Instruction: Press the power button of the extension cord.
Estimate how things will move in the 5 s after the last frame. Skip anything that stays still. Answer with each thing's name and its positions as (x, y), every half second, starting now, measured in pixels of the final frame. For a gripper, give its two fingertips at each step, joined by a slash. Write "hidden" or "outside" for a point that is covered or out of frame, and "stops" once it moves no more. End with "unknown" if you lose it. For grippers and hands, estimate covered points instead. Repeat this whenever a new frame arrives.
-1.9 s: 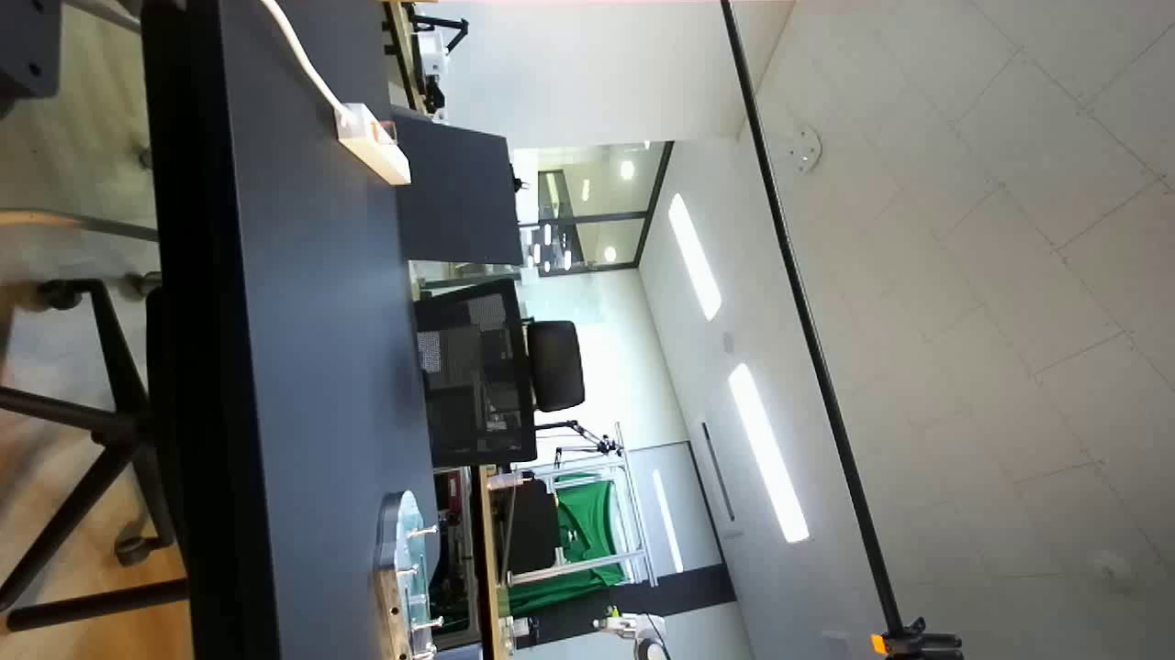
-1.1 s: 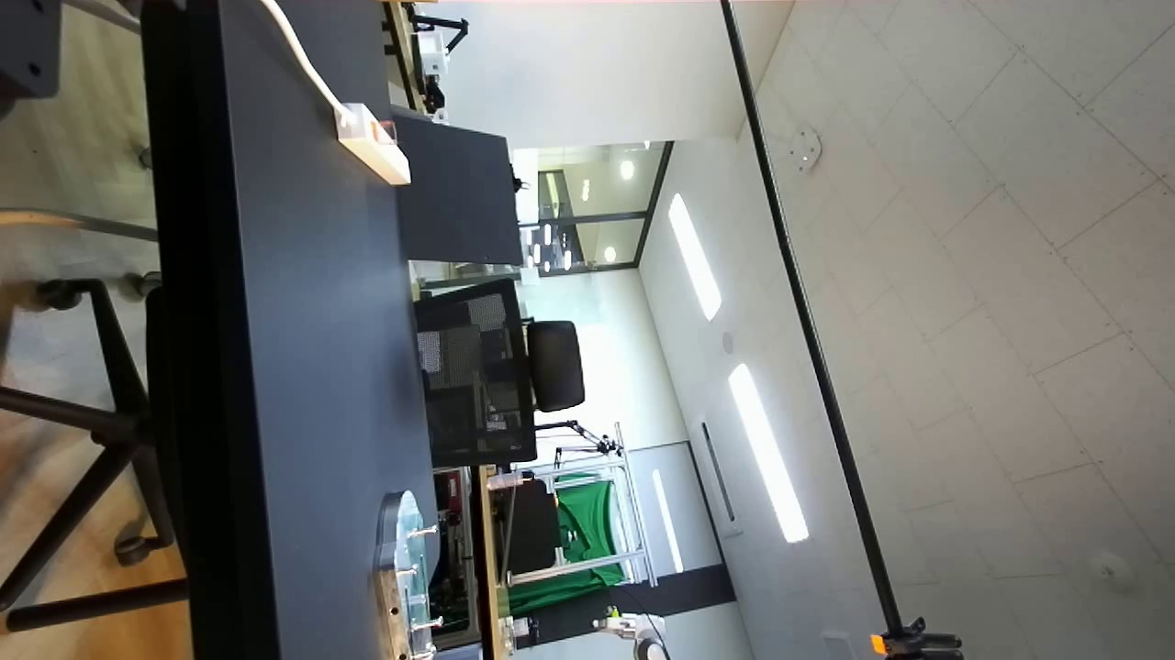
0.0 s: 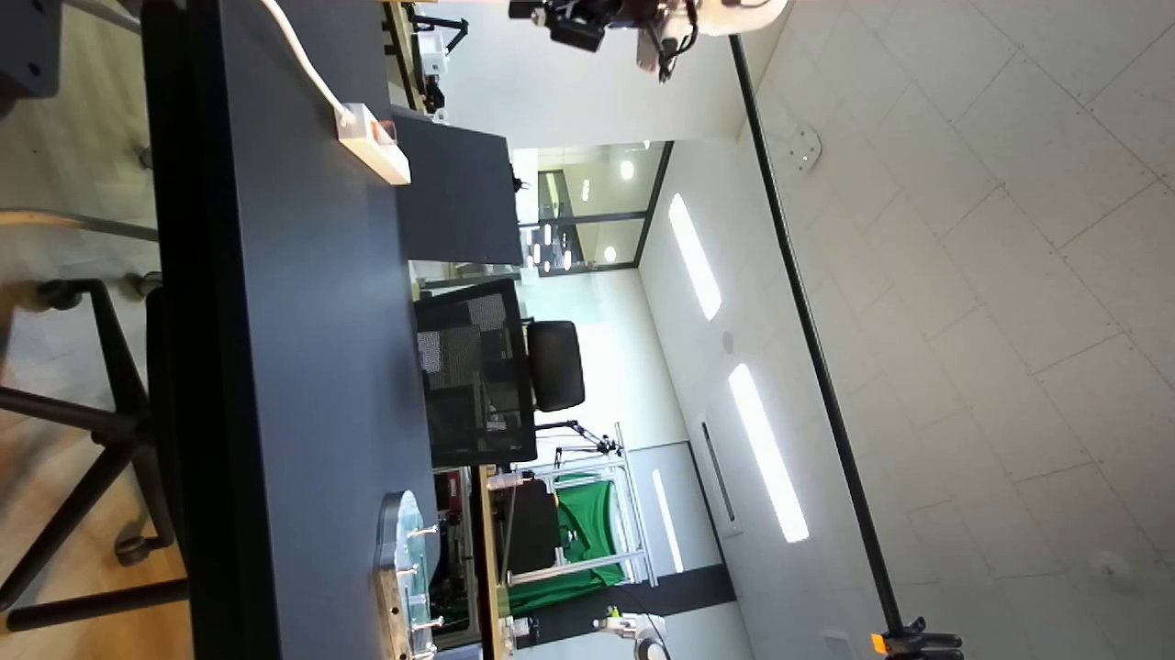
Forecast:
robot gripper: (510, 13)/(509, 5) (530, 144)/(526, 137) (521, 139)/(520, 130) (520, 140)/(519, 130) (507, 143)/(505, 134) (457, 133)/(456, 126) (412, 124)/(412, 119) (400, 122)/(400, 117) (389, 120)/(389, 114) (366, 127)/(366, 121) (369, 132)/(369, 127)

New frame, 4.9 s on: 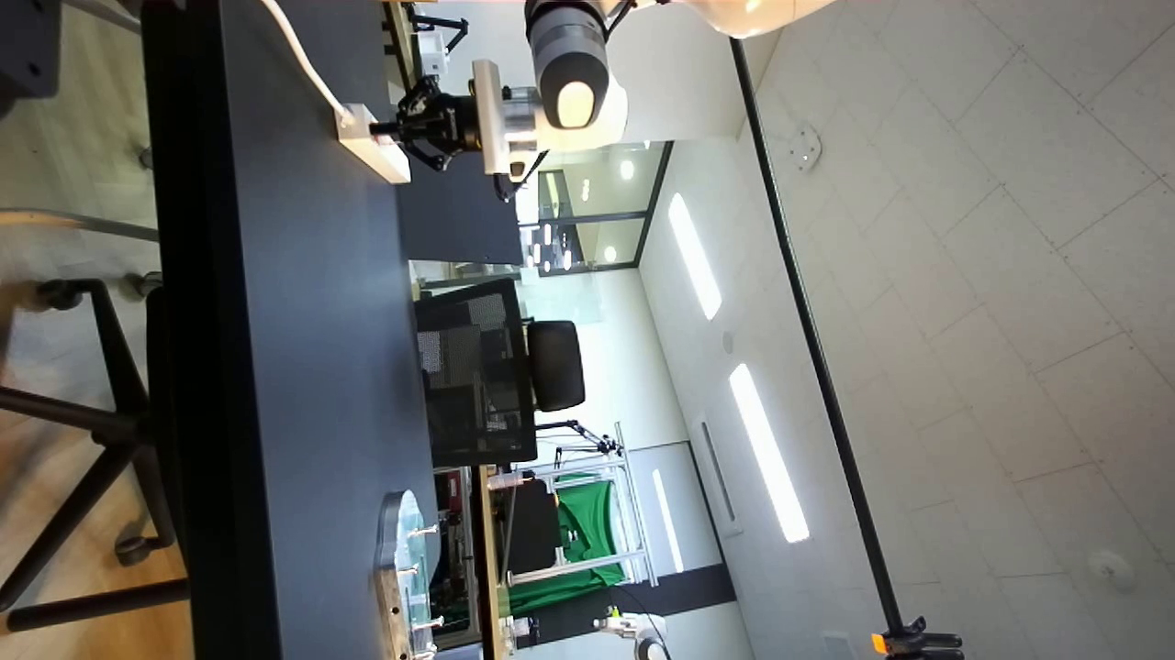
white power strip: (373, 143) (373, 143) (373, 142) (373, 142) (373, 141) (371, 138) (371, 133) (369, 128) (369, 122) (369, 116) (367, 109)
robot gripper: (369, 132)/(369, 127) (371, 132)/(371, 127) (371, 134)/(371, 128) (372, 136)/(371, 130) (373, 137)/(371, 132) (373, 135)/(371, 129) (371, 127)/(371, 121) (369, 119)/(369, 113) (368, 113)/(368, 108) (367, 107)/(367, 101) (367, 100)/(367, 94)

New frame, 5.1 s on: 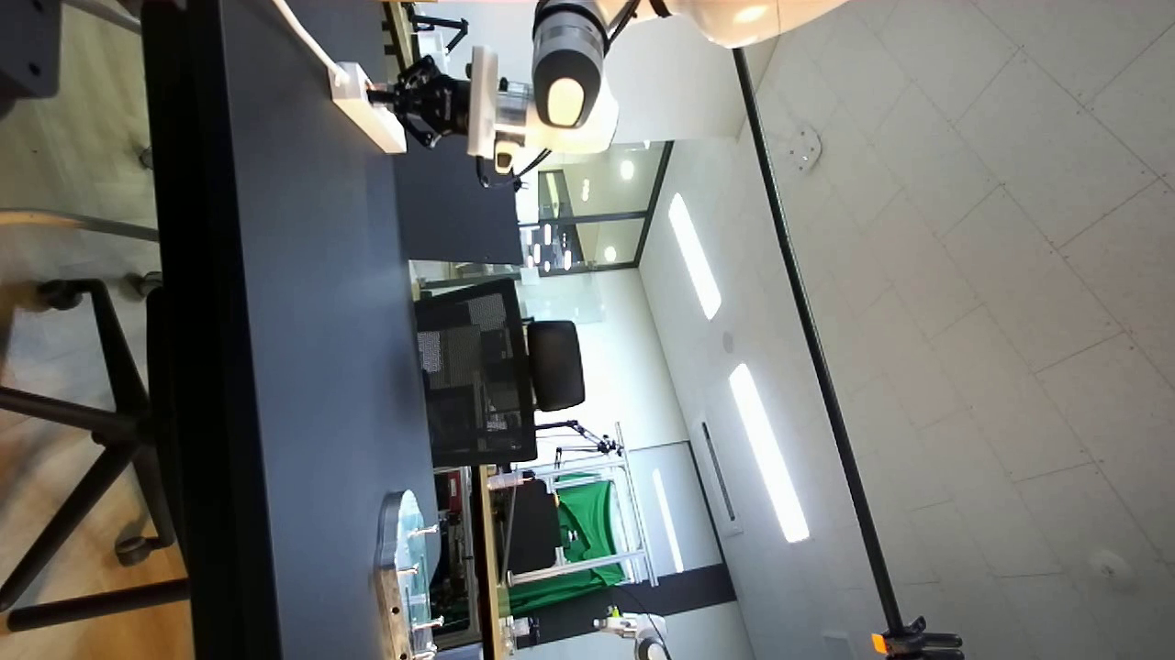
robot gripper: (367, 99)/(367, 94) (378, 92)/(378, 86) (378, 92)/(378, 86) (372, 92)/(372, 86) (367, 90)/(367, 85) (365, 92)/(365, 86) (365, 93)/(365, 87) (365, 94)/(365, 88) (365, 98)/(365, 92) (367, 98)/(365, 91) (411, 89)/(409, 82)

